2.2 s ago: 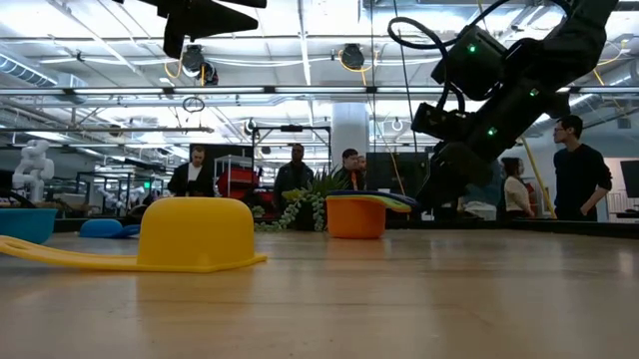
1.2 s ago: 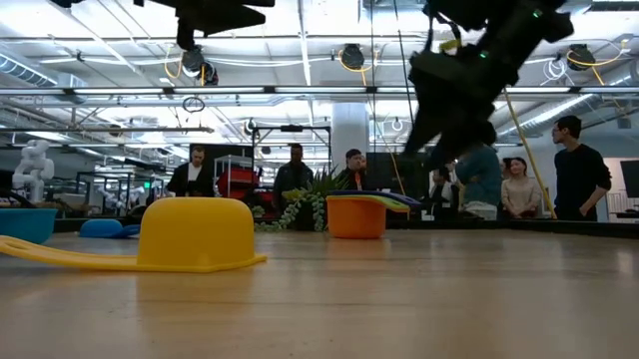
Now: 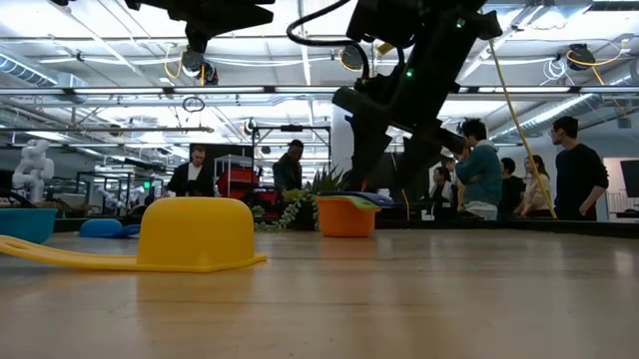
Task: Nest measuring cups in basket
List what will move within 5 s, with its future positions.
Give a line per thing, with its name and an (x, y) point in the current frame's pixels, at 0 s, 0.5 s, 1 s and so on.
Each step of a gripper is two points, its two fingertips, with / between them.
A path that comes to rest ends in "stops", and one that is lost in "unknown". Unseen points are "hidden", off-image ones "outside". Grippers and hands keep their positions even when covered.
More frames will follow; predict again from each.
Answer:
robot's left gripper: (273, 16)/outside (274, 10)/outside (271, 1)/outside (271, 3)/outside outside (284, 3)/outside (258, 47)/(257, 36) (200, 72)/(179, 61) (131, 111)/(68, 109) (129, 117)/outside (61, 184)/outside
robot's right gripper: (359, 181)/(394, 188) (354, 179)/(390, 187) (345, 202)/(381, 206) (365, 208)/(385, 208) (377, 213)/(392, 212) (363, 196)/(385, 193) (360, 120)/(376, 126) (370, 91)/(377, 98) (377, 72)/(385, 79) (392, 47)/(396, 59) (415, 23)/(410, 41)

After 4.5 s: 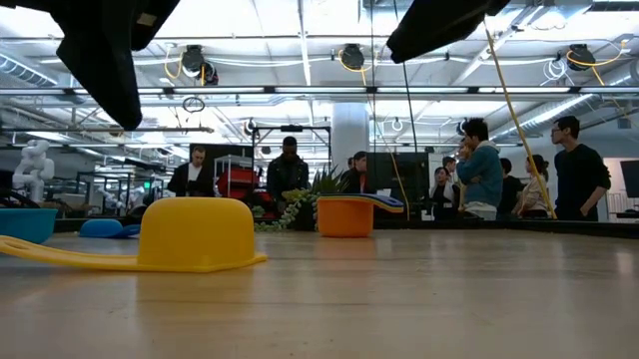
yellow measuring cup: (172, 239) (172, 239) (172, 239) (185, 237) (217, 230) (260, 184) (301, 63) (324, 1) hidden hidden hidden
robot's left gripper: (129, 117)/outside (61, 184)/outside (81, 221)/outside (67, 231)/outside (54, 238)/(48, 240) (158, 186)/(157, 187) (237, 17)/(237, 18) outside outside outside outside
robot's right gripper: (392, 47)/(396, 59) (415, 23)/(410, 41) (415, 24)/(410, 40) (414, 24)/(409, 39) (414, 24)/(409, 40) (407, 8)/(410, 20) outside outside outside/(381, 13) outside/(344, 18) outside

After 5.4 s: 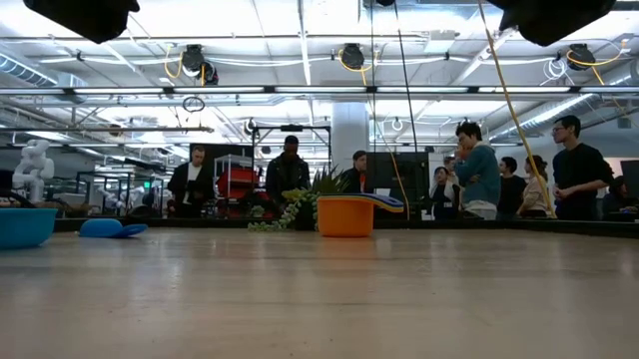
yellow measuring cup: hidden hidden hidden hidden hidden hidden hidden (401, 2) (445, 0) (449, 0) hidden

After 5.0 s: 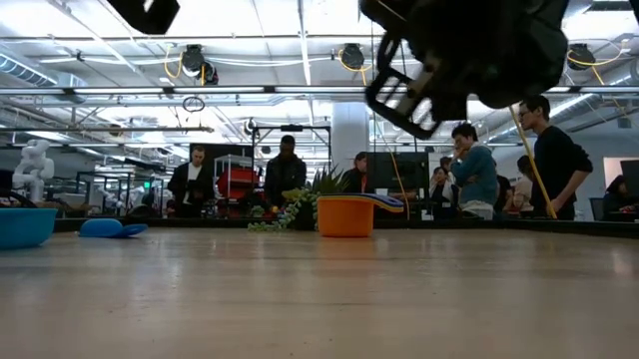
yellow measuring cup: hidden hidden hidden (346, 0) (345, 1) (357, 8) (331, 33) (306, 60) (198, 138) (90, 217) (25, 264)
robot's right gripper: outside outside outside outside outside outside/(343, 10) outside/(317, 63) (356, 19)/(332, 63) (338, 72)/(337, 73) (303, 112)/(290, 141) (210, 70)/(217, 132)

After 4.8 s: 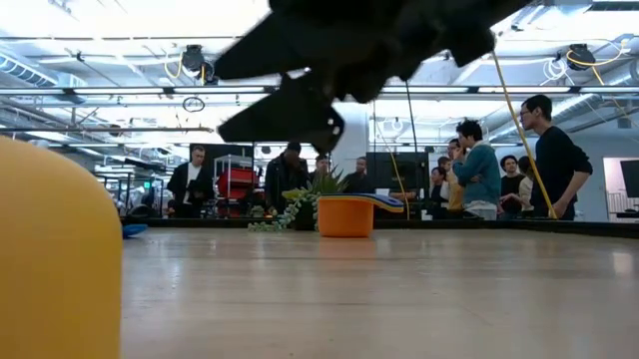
yellow measuring cup: (25, 264) (25, 264) (50, 265) (75, 265) (95, 265) (95, 265) (108, 257) (234, 152) (288, 32) (306, 12) hidden
robot's left gripper: outside outside (120, 271)/(120, 272) (165, 249)/(165, 249) (175, 179)/(175, 179) (175, 158)/(175, 158) (173, 167)/(173, 167) (196, 64)/(194, 59) (237, 71)/(242, 65) (279, 62)/(289, 58) (296, 5)/outside
robot's right gripper: (225, 66)/(229, 128) (224, 94)/(229, 149) (234, 109)/(244, 168) (218, 203)/(234, 251) (222, 226)/(236, 268) (228, 255)/(236, 271) (225, 218)/(225, 218) (282, 75)/(282, 75) outside outside outside

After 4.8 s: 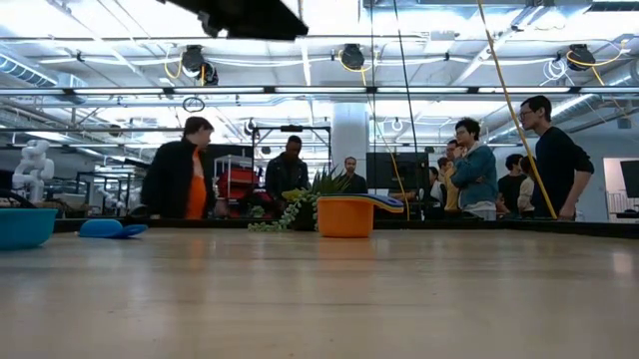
robot's left gripper: (295, 35)/(306, 30) outside outside outside outside outside outside outside outside outside outside

